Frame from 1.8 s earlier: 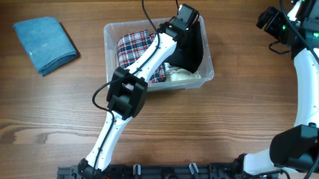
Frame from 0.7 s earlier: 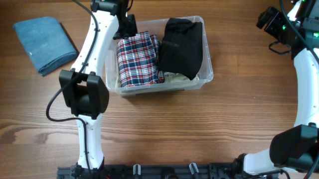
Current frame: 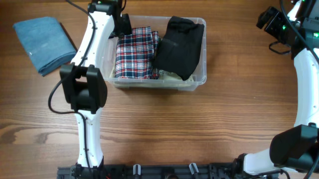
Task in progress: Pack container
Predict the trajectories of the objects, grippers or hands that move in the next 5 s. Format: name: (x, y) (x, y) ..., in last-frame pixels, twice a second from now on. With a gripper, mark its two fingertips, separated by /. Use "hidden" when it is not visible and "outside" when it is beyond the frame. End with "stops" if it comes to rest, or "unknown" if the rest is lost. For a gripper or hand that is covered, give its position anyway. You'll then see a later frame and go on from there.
folded blue jeans: (45, 45) (45, 45) (45, 45) (47, 43) (67, 35) (113, 33) (166, 34) (154, 39) (142, 44) (133, 50) (129, 50)
clear plastic bin: (154, 52) (154, 52) (154, 52) (154, 52) (154, 52) (154, 52) (154, 52) (151, 52) (149, 53) (148, 53) (146, 50)
folded black garment: (180, 48) (180, 48) (180, 48) (180, 48) (180, 48) (180, 48) (181, 49) (179, 49) (177, 48) (175, 48) (172, 45)
folded plaid shirt: (137, 53) (137, 53) (137, 53) (137, 53) (137, 53) (137, 53) (137, 53) (134, 54) (132, 54) (131, 54) (129, 53)
folded cream garment: (176, 59) (176, 59) (176, 59) (176, 59) (176, 59) (176, 59) (176, 59) (174, 59) (172, 59) (170, 60) (169, 57)
robot's left gripper: (117, 34)/(127, 32) (47, 13)/(74, 3) (47, 41)/(69, 34) (54, 45)/(58, 44) (70, 39)/(71, 39) (130, 12)/(131, 11) (161, 32)/(162, 31) (134, 45)/(136, 45) (106, 52)/(124, 46) (124, 24)/(144, 28) (123, 33)/(139, 37)

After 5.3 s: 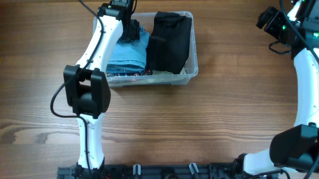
robot's left gripper: (117, 35)/(133, 36) (116, 43)/(136, 43) (122, 52)/(141, 50) (107, 46)/(135, 41) (43, 44)/(79, 33) (63, 73)/(93, 73) (74, 86)/(102, 88) (82, 91)/(107, 91) (84, 95)/(108, 94) stops
robot's right gripper: (261, 16)/(284, 29) (261, 16)/(284, 29) (261, 16)/(284, 29) (261, 16)/(284, 29) (261, 16)/(284, 29) (260, 16)/(284, 29) (260, 16)/(284, 29) (260, 16)/(284, 29) (260, 16)/(284, 29) (264, 12)/(288, 25) (235, 70)/(266, 66)

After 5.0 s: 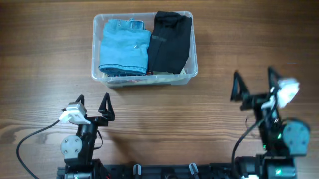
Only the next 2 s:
robot's right gripper: (235, 70)/(266, 66) (222, 90)/(249, 85) (220, 93)/(247, 89) stops

